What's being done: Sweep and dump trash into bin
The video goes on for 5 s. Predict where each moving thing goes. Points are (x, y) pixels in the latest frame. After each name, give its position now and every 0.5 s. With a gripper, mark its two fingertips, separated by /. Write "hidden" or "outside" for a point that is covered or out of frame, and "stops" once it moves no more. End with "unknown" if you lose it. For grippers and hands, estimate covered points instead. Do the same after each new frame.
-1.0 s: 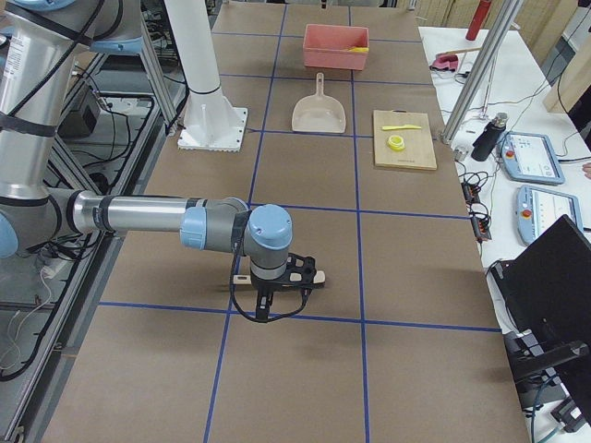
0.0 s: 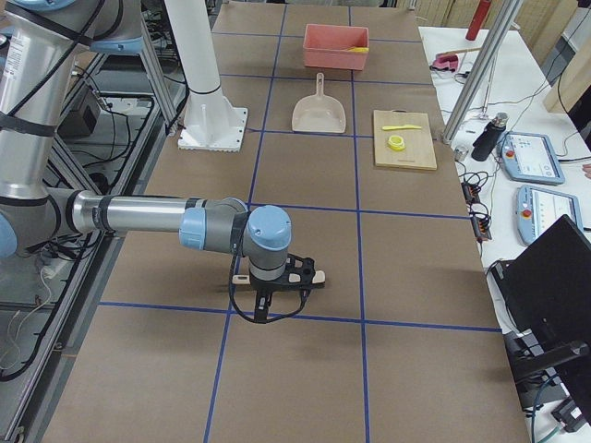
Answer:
robot's right gripper: (268, 286)/(262, 318) (269, 285)/(264, 317) (269, 285)/(264, 317) (270, 285)/(264, 317) (271, 283)/(266, 315) (274, 280)/(270, 312) stops

